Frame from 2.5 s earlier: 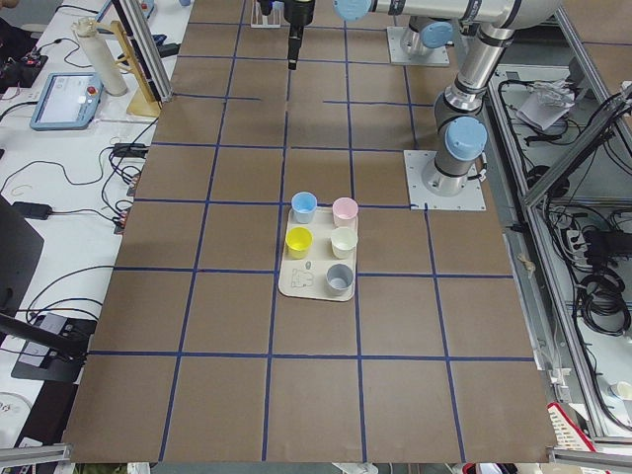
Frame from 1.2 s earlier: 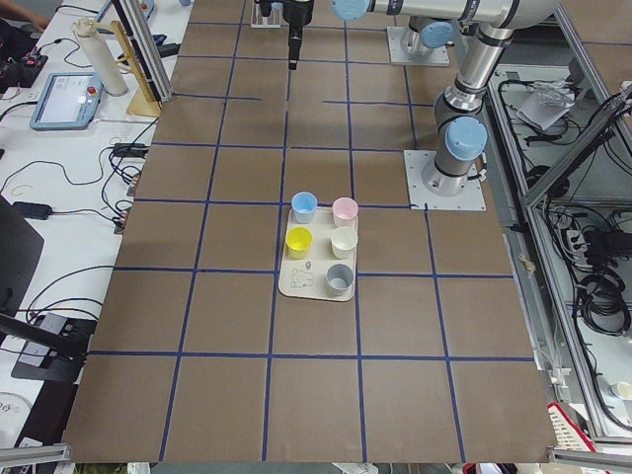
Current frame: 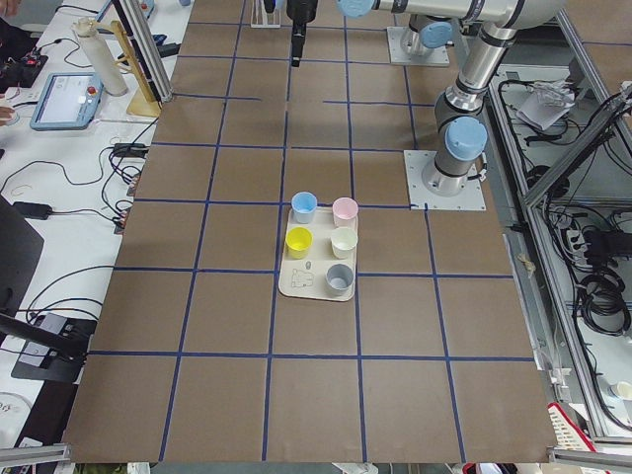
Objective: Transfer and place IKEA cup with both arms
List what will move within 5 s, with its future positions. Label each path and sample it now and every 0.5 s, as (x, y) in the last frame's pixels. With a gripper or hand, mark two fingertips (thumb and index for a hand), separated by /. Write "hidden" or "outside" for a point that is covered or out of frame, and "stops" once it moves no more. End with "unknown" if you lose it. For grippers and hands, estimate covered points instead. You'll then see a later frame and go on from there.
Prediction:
white and blue paper cup: hidden hidden hidden (13, 102) (20, 79) (26, 56) (33, 35) (40, 20) stops
human hand on the left: (12, 110)/(15, 118) (9, 110)/(11, 118) (6, 110)/(8, 118) (4, 110)/(5, 118) outside outside outside outside outside (33, 24)/(41, 31) (33, 23)/(40, 31)
human hand on the right: outside outside outside (23, 76)/(20, 87) (25, 60)/(27, 68) (26, 45)/(35, 49) (28, 30)/(43, 30) (30, 15)/(49, 17) (38, 14)/(51, 20) (45, 14)/(53, 22) (50, 15)/(56, 26)
robot's right gripper: outside outside outside outside outside (299, 1)/outside (299, 1)/outside outside outside outside outside

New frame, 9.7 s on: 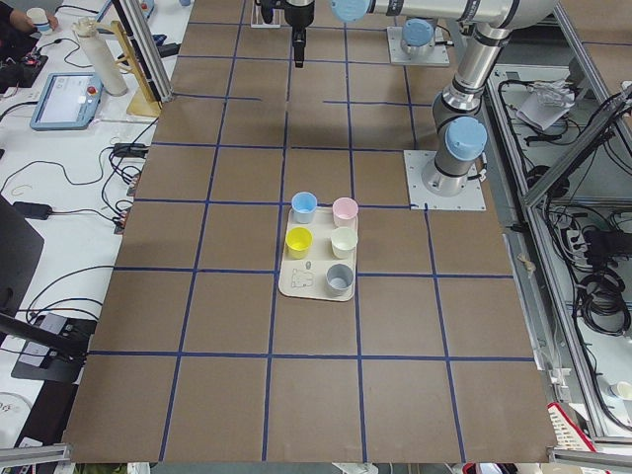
robot's left gripper: (299, 67)/(299, 44) (299, 69)/(295, 41) (303, 63)/(294, 33) (315, 58)/(303, 30) (318, 38)/(306, 11) (318, 17)/outside (317, 11)/outside (316, 7)/outside (317, 2)/outside outside outside

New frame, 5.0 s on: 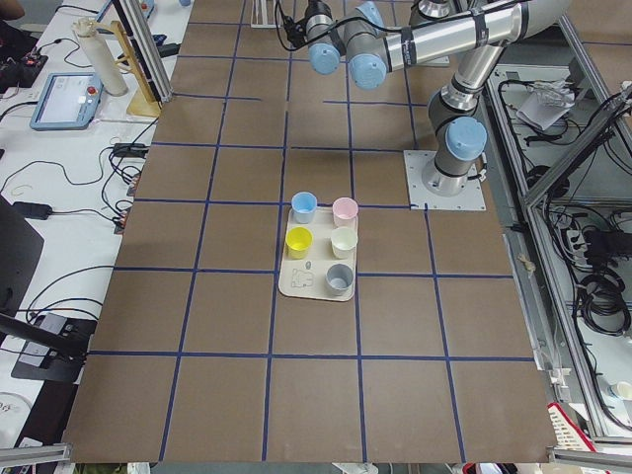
light blue cup: hidden hidden (316, 28) (315, 51) (313, 98) (311, 145) hidden hidden hidden hidden hidden
human hand on the right: outside outside (57, 12)/(64, 22) (54, 13)/(64, 20) (48, 15)/(62, 16) (41, 17)/(61, 13) outside outside outside outside outside
robot's left gripper: outside outside (312, 17)/(311, 16) (317, 75)/(317, 74) (311, 120)/(311, 119) (299, 153)/(299, 152) (294, 214)/(295, 213) (285, 251)/(285, 250) (283, 270)/(284, 269) (285, 276)/(286, 275) (285, 277)/(286, 276)

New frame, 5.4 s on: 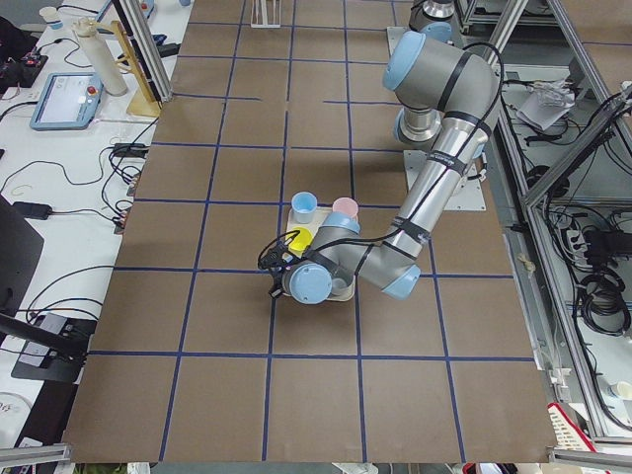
robot's left gripper: (284, 277)/(285, 276) (278, 281)/(289, 270) (269, 282)/(289, 260) (248, 238)/(267, 214) (240, 174)/(257, 149) (253, 121)/(264, 97) (282, 76)/(286, 54) (296, 66)/(297, 47) (304, 68)/(303, 48) (300, 66)/(299, 45) (299, 66)/(298, 46)

